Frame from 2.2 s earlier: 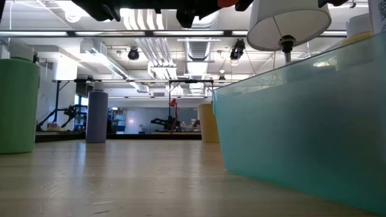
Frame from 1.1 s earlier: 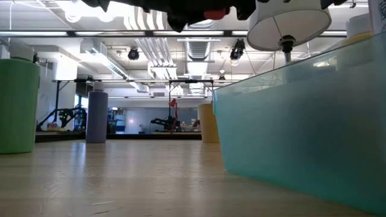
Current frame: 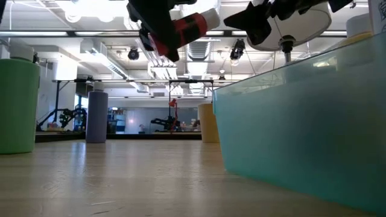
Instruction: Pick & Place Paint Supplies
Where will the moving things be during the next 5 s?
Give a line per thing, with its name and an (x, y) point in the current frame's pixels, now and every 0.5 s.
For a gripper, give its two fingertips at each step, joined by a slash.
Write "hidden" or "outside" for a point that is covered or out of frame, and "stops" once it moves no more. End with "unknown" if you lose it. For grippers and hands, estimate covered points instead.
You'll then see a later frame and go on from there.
red paint bottle with black stripes: (186, 30) (207, 20) (211, 27) (211, 25) (211, 24) (212, 22) (228, 15) (244, 12) (254, 25) (259, 41) (257, 62)
robot's left gripper: (170, 53)/(168, 41) (192, 45)/(191, 35) (199, 49)/(200, 41) (199, 49)/(200, 40) (199, 48)/(199, 39) (198, 46)/(197, 32) (177, 6)/outside (163, 4)/outside (156, 17)/(157, 2) (156, 13)/outside (156, 14)/outside
robot's right gripper: outside/(225, 21) outside/(227, 20) (232, 4)/(224, 25) (229, 9)/(224, 21) (228, 10)/(224, 19) (227, 10)/(224, 18) outside/(245, 7) outside outside (280, 5)/(270, 18) (280, 47)/(268, 56)

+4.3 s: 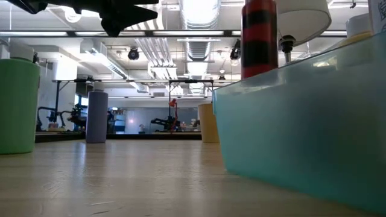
red paint bottle with black stripes: (259, 33) (258, 54) (256, 75) (254, 95) (255, 98) (257, 102) (261, 108) stops
robot's left gripper: (156, 13)/outside (156, 14)/outside (156, 14)/outside (156, 14)/outside (156, 14)/outside (156, 17)/(158, 1) (156, 17)/(158, 1) (156, 17)/(158, 1) (156, 17)/(157, 1) (153, 20)/(154, 5) (112, 39)/(118, 36)
robot's right gripper: outside/(262, 8) (281, 31)/(270, 42) (281, 58)/(269, 67) (264, 56)/(255, 65) (261, 51)/(258, 61) (259, 58)/(258, 68) (262, 76)/(261, 84) (264, 74)/(262, 87) (263, 40)/(261, 65) outside/(235, 2) outside/(226, 7)

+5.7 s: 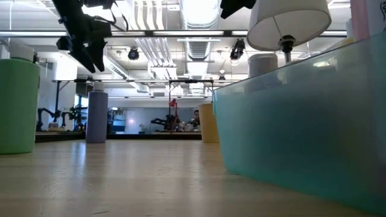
purple paint bottle: (97, 115) (97, 115) (97, 115) (96, 115) (95, 115) (95, 115) (95, 115) (96, 113) (115, 96) (138, 61) (154, 34)
robot's left gripper: (93, 70)/(102, 69) (97, 87)/(105, 87) (97, 91)/(104, 91) (95, 88)/(103, 88) (96, 88)/(102, 88) (97, 88)/(101, 88) (94, 89)/(98, 89) (96, 88)/(99, 88) (110, 75)/(113, 72) (130, 43)/(130, 35) (145, 13)/(142, 2)
robot's right gripper: (224, 8)/(224, 17) (224, 8)/(224, 18) (225, 10)/(224, 19) (230, 23)/(228, 29) (229, 23)/(228, 28) (229, 24)/(228, 28) (229, 24)/(228, 28) (229, 23)/(228, 29) (224, 20)/(223, 27) (232, 18)/(231, 25) outside/(226, 11)

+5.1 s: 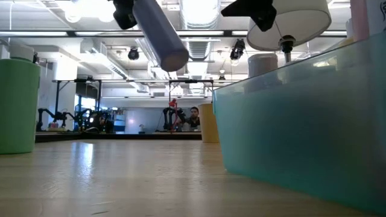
purple paint bottle: (157, 29) (181, 26) (199, 32) (204, 33) (207, 31) (209, 30) (210, 30) (210, 31) (213, 29) (221, 8) (218, 1)
robot's left gripper: (147, 11)/(144, 0) (166, 9)/outside (186, 8)/outside (192, 5)/outside (193, 4)/outside (196, 1)/outside (197, 1)/outside (197, 1)/outside outside (178, 11)/(175, 0) (194, 12)/outside
robot's right gripper: outside/(224, 11) outside/(219, 25) outside/(207, 23) outside/(197, 24) (185, 3)/(190, 24) (184, 3)/(188, 20) (185, 3)/(188, 20) (185, 3)/(188, 19) (189, 6)/(192, 21) outside outside

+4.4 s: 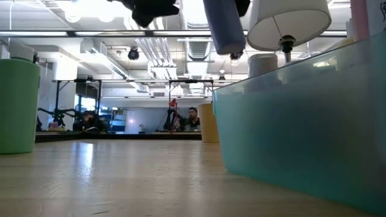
purple paint bottle: (222, 9) (219, 3) (218, 0) (216, 0) (212, 0) (212, 0) (213, 0) (213, 0) (208, 8) (204, 18) (203, 21)
robot's left gripper: (176, 10)/outside (185, 13)/outside (221, 11)/outside (223, 8)/outside (225, 2)/outside (225, 2)/outside (225, 0)/outside (225, 2)/outside (216, 22)/(212, 8) (194, 55)/(191, 43) (189, 56)/(185, 44)
robot's right gripper: outside outside outside outside outside outside outside outside outside outside outside/(225, 1)

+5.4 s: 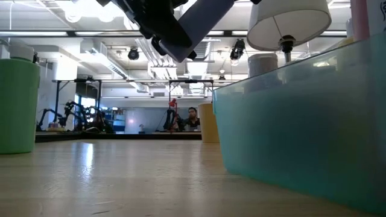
purple paint bottle: (204, 20) (204, 20) (204, 20) (204, 21) (204, 22) (205, 24) (212, 17) (222, 3) (260, 0) (290, 0) (318, 0)
robot's left gripper: (192, 52)/(187, 39) (192, 51)/(187, 39) (192, 51)/(187, 39) (191, 52)/(187, 40) (191, 52)/(187, 40) (191, 52)/(187, 40) (176, 60)/(168, 46) (167, 42)/(164, 28) (170, 31)/(168, 14) (171, 26)/(170, 8) (172, 25)/(171, 6)
robot's right gripper: outside/(225, 2) outside outside outside outside outside outside outside outside outside outside

